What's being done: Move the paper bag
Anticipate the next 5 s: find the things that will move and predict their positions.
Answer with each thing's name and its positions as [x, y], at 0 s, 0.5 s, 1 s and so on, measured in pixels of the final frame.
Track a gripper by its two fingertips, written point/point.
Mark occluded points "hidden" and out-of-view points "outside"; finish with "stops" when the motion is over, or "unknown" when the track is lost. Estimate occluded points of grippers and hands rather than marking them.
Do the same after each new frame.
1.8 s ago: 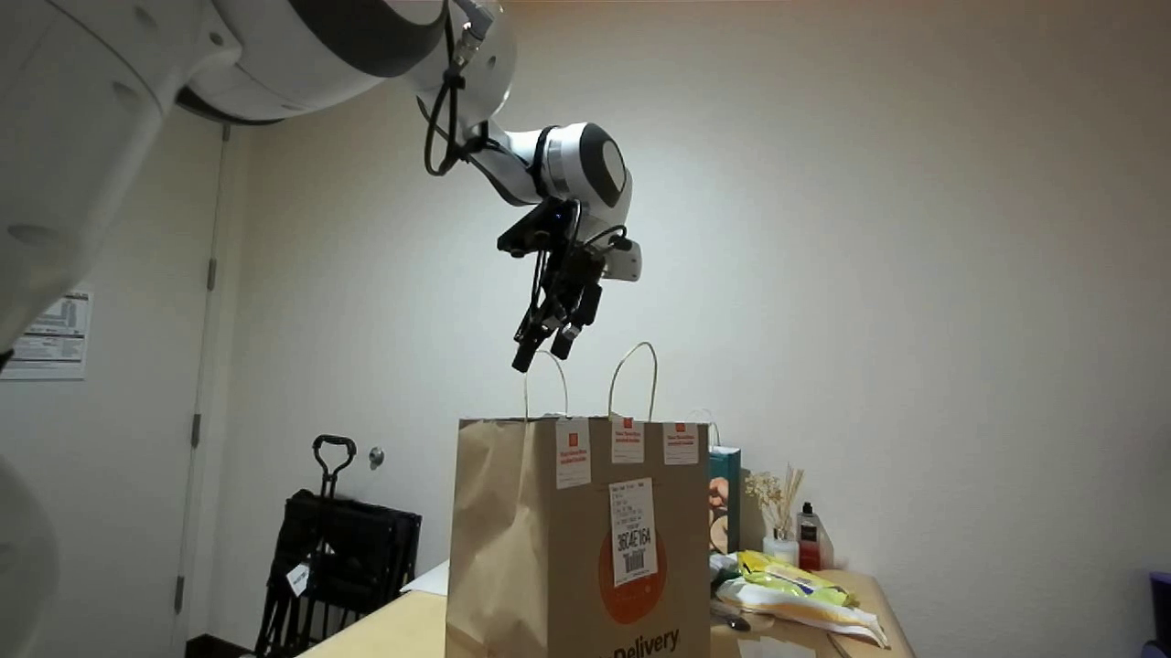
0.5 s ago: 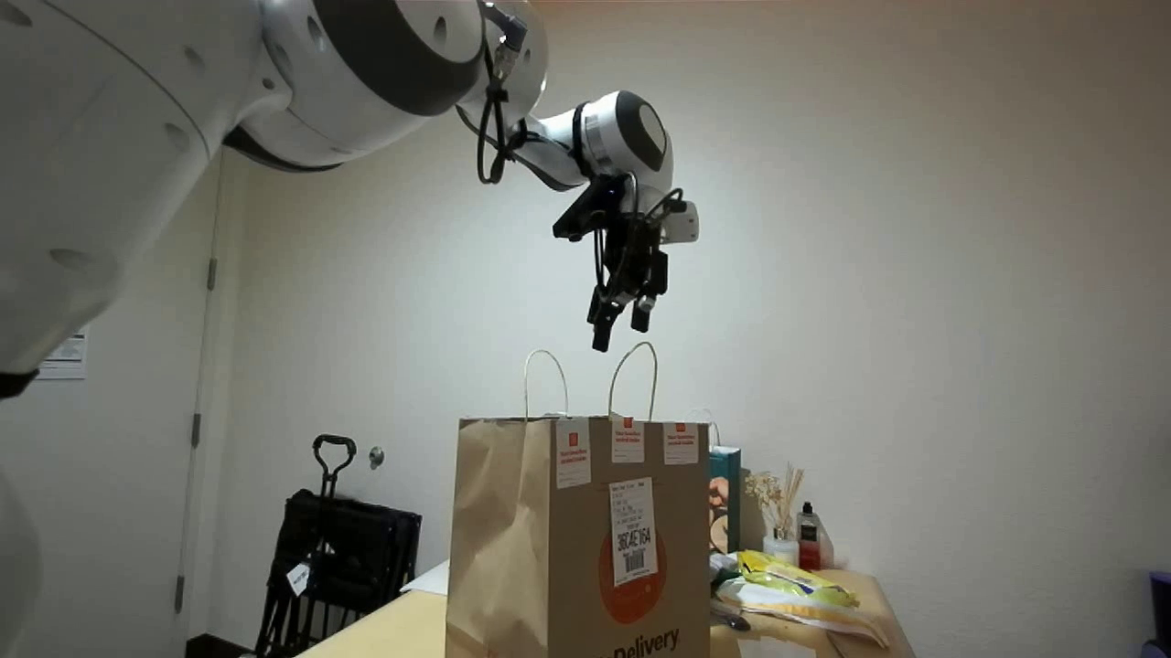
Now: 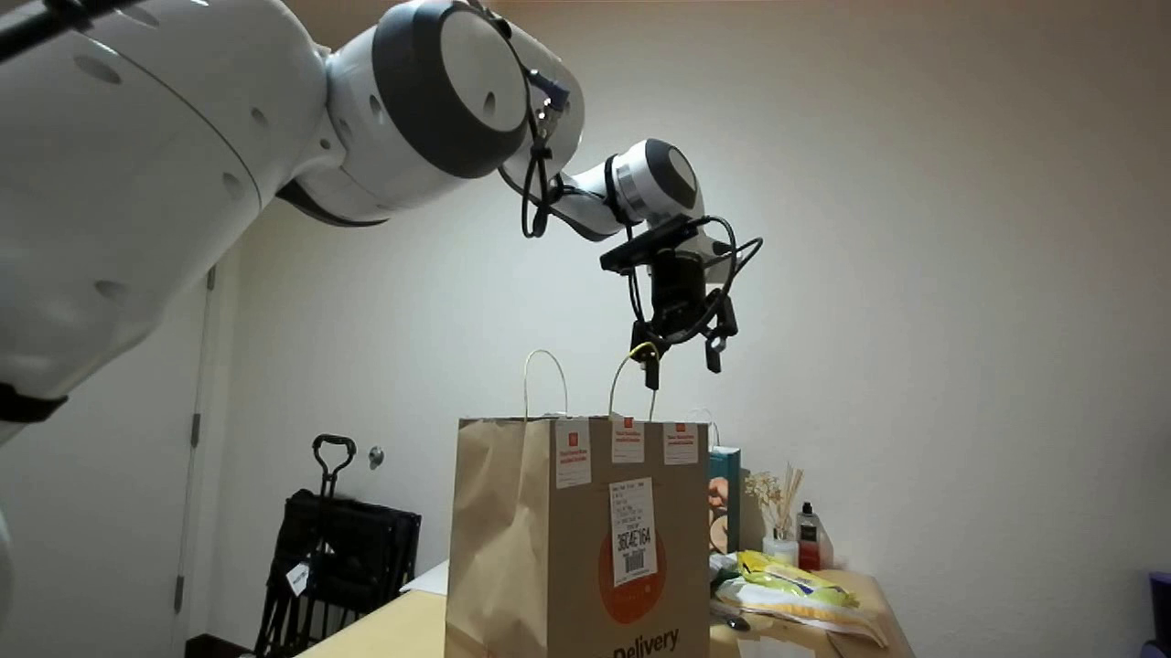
brown paper delivery bag: [578, 545] [578, 545] [578, 545] [578, 544] [578, 544] [580, 544] [584, 543] [585, 543] [595, 543] [607, 544] [606, 543]
gripper: [712, 370]/[656, 388] [706, 376]/[655, 391] [695, 393]/[672, 400] [688, 384]/[687, 385] [687, 390]/[684, 391] [705, 385]/[701, 387] [699, 358]/[695, 360] [701, 367]/[698, 369] [730, 359]/[726, 361] [741, 354]/[729, 361] [705, 310]/[657, 334]

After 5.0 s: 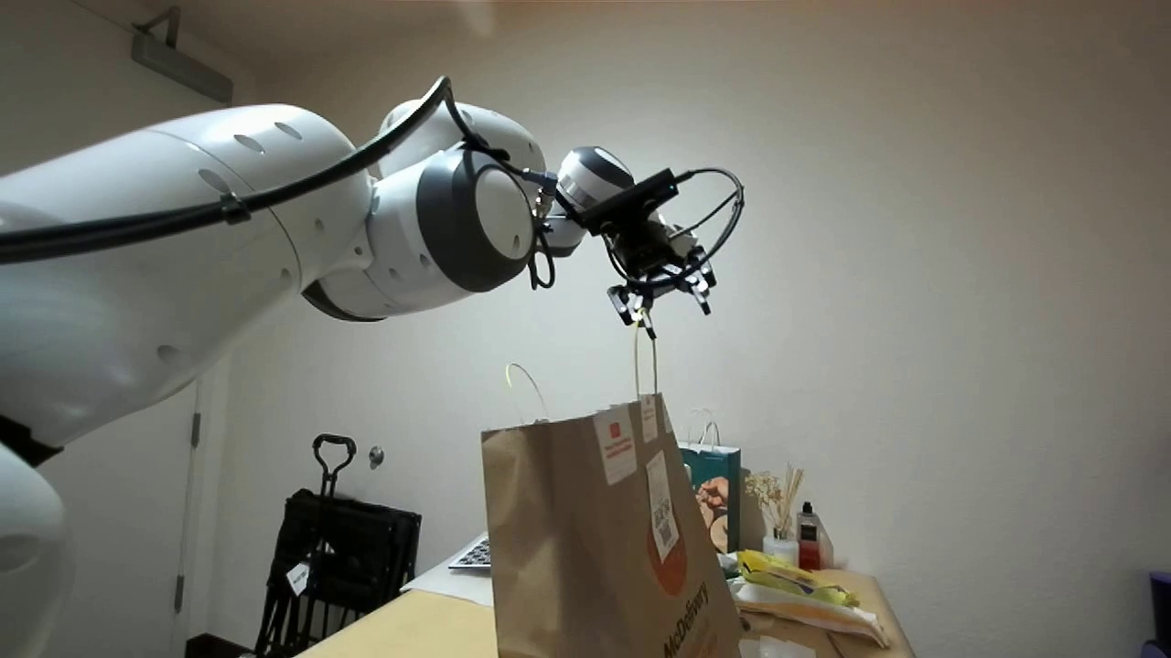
brown paper delivery bag: [606, 543] [590, 533] [588, 543] [584, 551] [576, 555] [573, 559] stops
gripper: [705, 310]/[657, 334] [650, 268]/[590, 303] [652, 346]/[624, 363] [633, 364]/[632, 365] [588, 382]/[587, 383] [555, 382]/[551, 387] [552, 375]/[550, 383] stops

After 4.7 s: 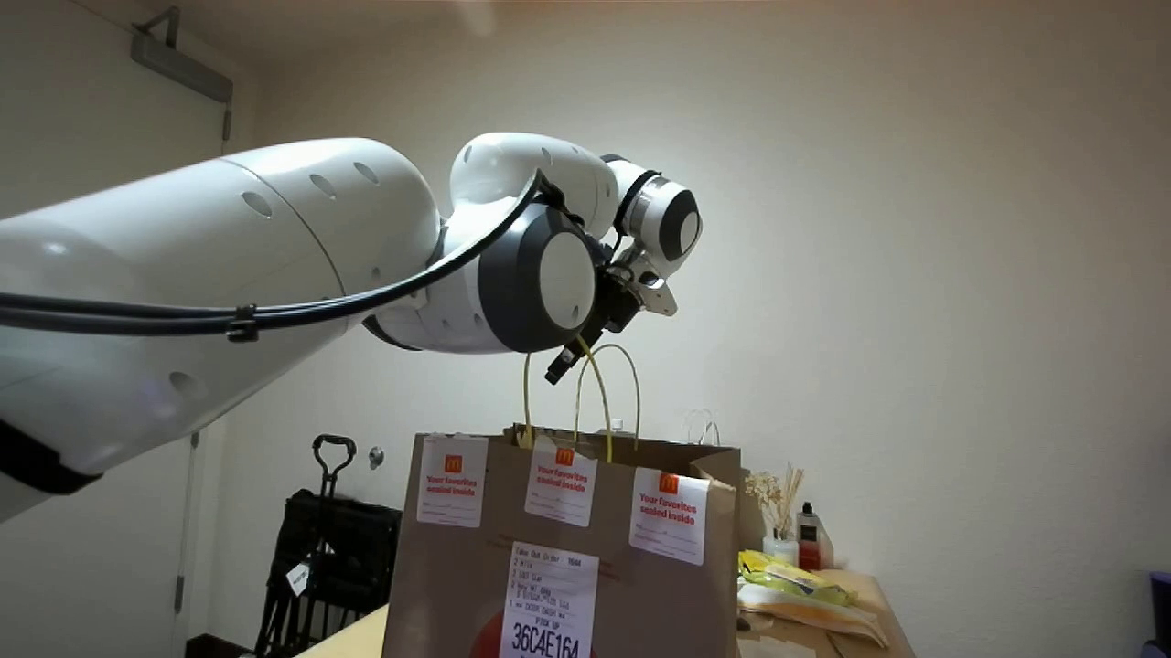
gripper: [552, 375]/[550, 383] [539, 365]/[536, 377] [538, 366]/[536, 379] [533, 328]/[545, 348] [528, 317]/[543, 342] [537, 314]/[553, 342] [547, 316]/[567, 347] [562, 290]/[592, 330] [583, 315]/[605, 354] [595, 328]/[615, 367] [592, 344]/[610, 383]

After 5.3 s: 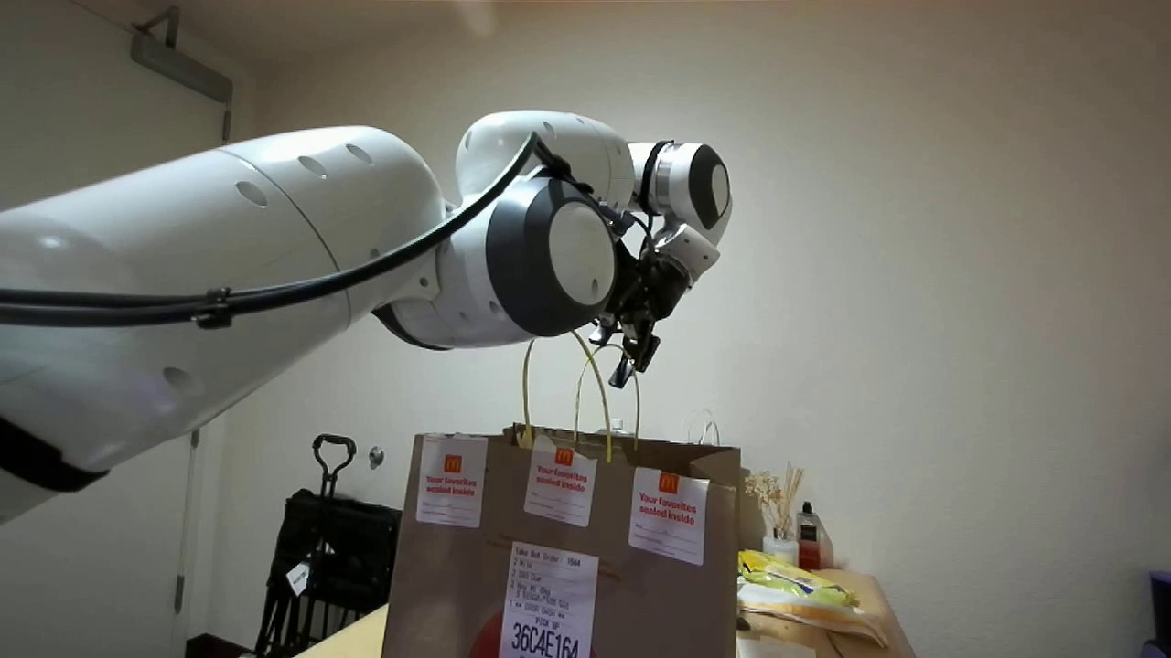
brown paper delivery bag: [569, 565] [569, 565] [570, 564] [572, 563] [582, 559] [592, 556] [624, 553] [657, 551] [666, 550] [643, 545] [626, 541]
gripper: [596, 347]/[615, 386] [604, 350]/[623, 394] [601, 381]/[613, 413] [601, 376]/[605, 385] [634, 365]/[634, 367] [658, 357]/[657, 359] [657, 343]/[656, 344] [635, 353]/[634, 354] [634, 356]/[633, 358] [598, 357]/[597, 358] [584, 352]/[583, 353]

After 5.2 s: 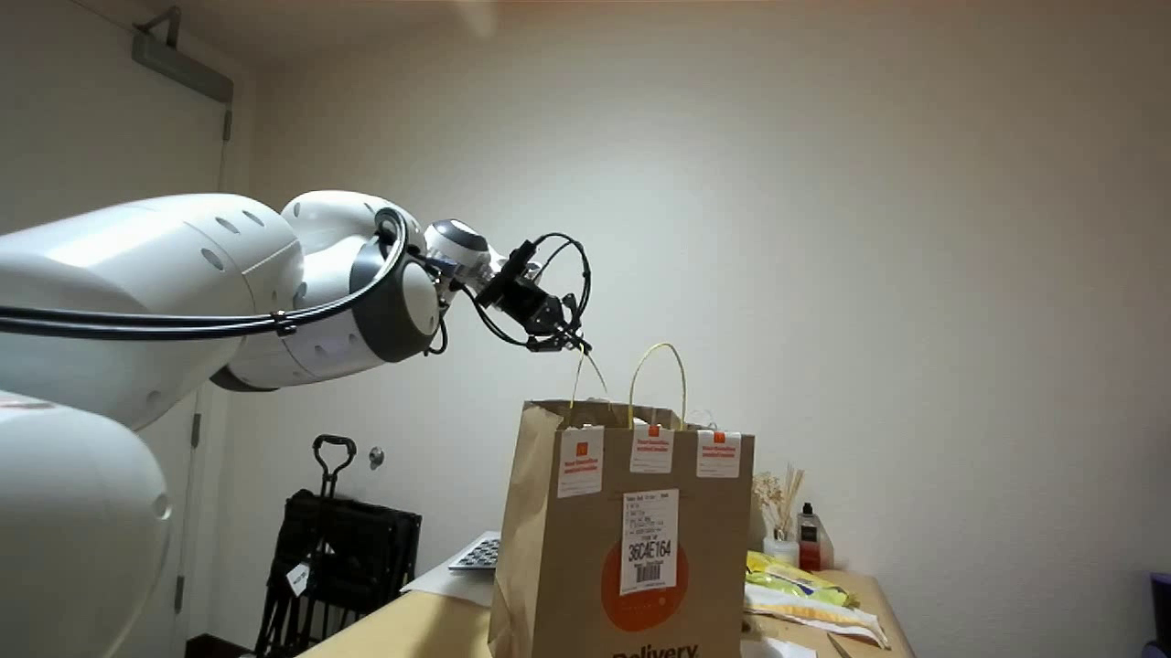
gripper: [589, 348]/[588, 350] [596, 346]/[595, 347] [583, 357]/[582, 358] [571, 367]/[570, 368] [576, 358]/[575, 359] [581, 342]/[577, 344] [590, 342]/[566, 353] [584, 295]/[545, 326] [571, 253]/[539, 293] stops

